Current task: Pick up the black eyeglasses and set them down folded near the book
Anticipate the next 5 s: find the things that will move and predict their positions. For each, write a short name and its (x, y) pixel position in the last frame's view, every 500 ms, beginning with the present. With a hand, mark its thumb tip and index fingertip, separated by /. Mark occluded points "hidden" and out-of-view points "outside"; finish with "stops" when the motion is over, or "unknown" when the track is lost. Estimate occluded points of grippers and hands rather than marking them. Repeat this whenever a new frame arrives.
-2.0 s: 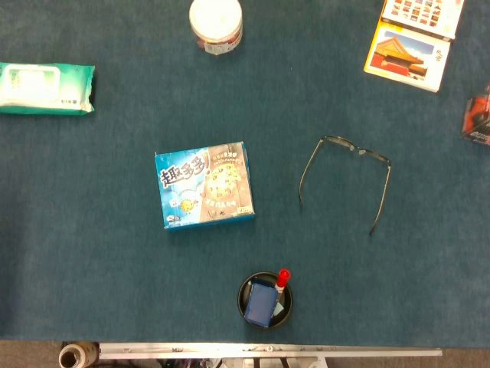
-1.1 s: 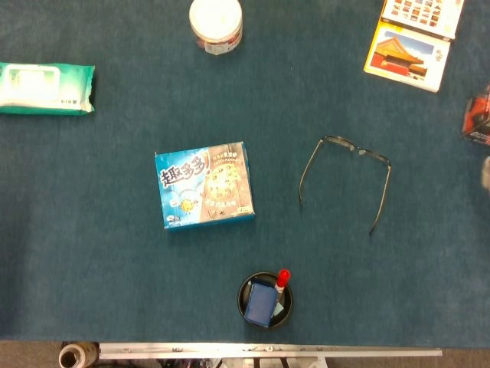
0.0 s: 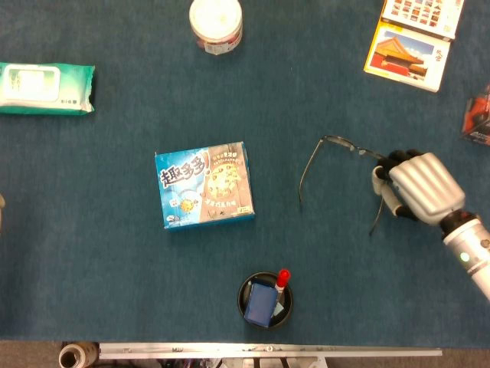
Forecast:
black eyeglasses: (348, 170) (348, 170) (348, 170) (353, 168) (366, 161) (370, 159) stops
right robot hand: (376, 177)/(377, 186) (372, 203)/(348, 180) (368, 203)/(343, 179) (370, 186)/(345, 157) (375, 163)/(353, 129) (369, 174)/(344, 139) (359, 189)/(328, 158) (373, 165)/(361, 152) (391, 150)/(384, 143) (384, 149)/(378, 144) (372, 151)/(365, 146)

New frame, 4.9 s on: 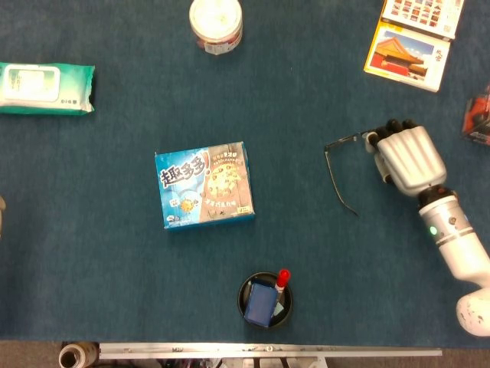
black eyeglasses: (370, 159) (374, 150) (360, 134) (331, 112) (332, 113) (332, 114) (332, 114) (332, 114) (333, 114) (343, 108) (352, 104)
right robot hand: (375, 152)/(368, 147) (360, 147)/(354, 143) (347, 140)/(340, 136) (334, 135)/(326, 132) (330, 136)/(322, 134) (325, 149)/(316, 145) (315, 161)/(304, 153) (308, 174)/(285, 152) (310, 171)/(285, 146) (322, 161)/(299, 134) (338, 152)/(317, 124)

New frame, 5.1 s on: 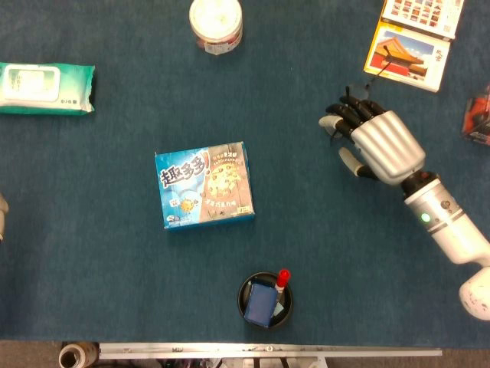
black eyeglasses: (354, 103) (362, 105) (371, 106) (364, 106) (355, 104) stops
right robot hand: (341, 150)/(320, 123) (358, 143)/(340, 116) (371, 141)/(353, 114) (363, 145)/(343, 117) (357, 150)/(336, 122) (346, 144)/(323, 116) (339, 131)/(314, 105) (336, 128)/(308, 102) (340, 119)/(315, 89) (347, 103)/(329, 71) (347, 100)/(329, 67)

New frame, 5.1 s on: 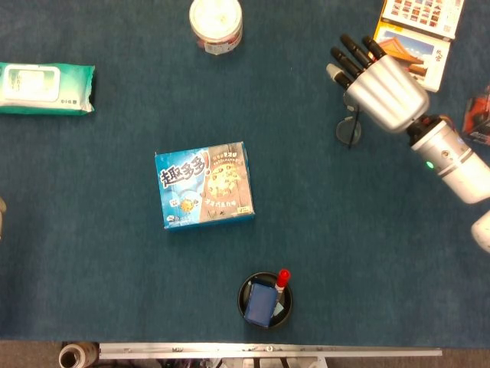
black eyeglasses: (354, 104) (354, 104) (363, 106) (370, 107) (370, 109) (369, 110) (368, 112) (366, 113) (356, 110) stops
right robot hand: (347, 100)/(328, 67) (347, 100)/(326, 68) (361, 96)/(342, 67) (372, 97)/(354, 71) (369, 100)/(351, 72) (364, 101)/(347, 74) (359, 103)/(343, 77) (357, 103)/(341, 77) (356, 103)/(339, 76) (350, 107)/(334, 81) (351, 108)/(336, 83)

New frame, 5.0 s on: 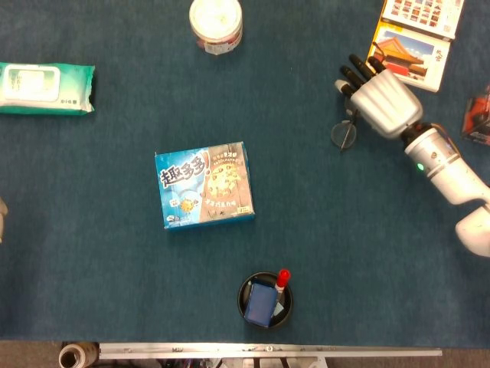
right robot hand: (351, 108)/(336, 83) (350, 108)/(334, 83) (347, 110)/(327, 84) (336, 97)/(311, 66) (354, 76)/(331, 37) (391, 60)/(375, 17) (402, 61)/(394, 22) (392, 64)/(390, 31) (382, 64)/(383, 40) (378, 65)/(378, 52) (379, 66)/(380, 58)

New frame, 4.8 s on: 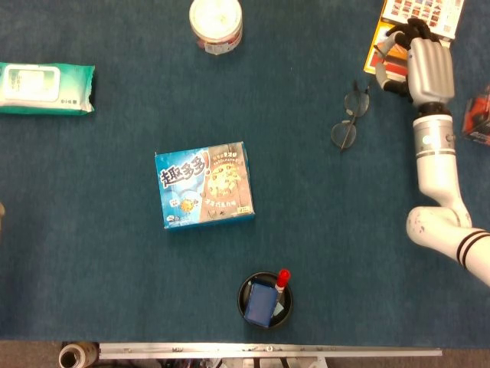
right robot hand: (379, 64)/(380, 55) (380, 69)/(381, 62) (377, 77)/(378, 72) (374, 85)/(375, 81) (369, 99)/(369, 95) (366, 109)/(367, 104) (363, 109)/(363, 99) (365, 117)/(358, 78) (376, 128)/(362, 90) (385, 136)/(368, 100) (388, 143)/(372, 108)

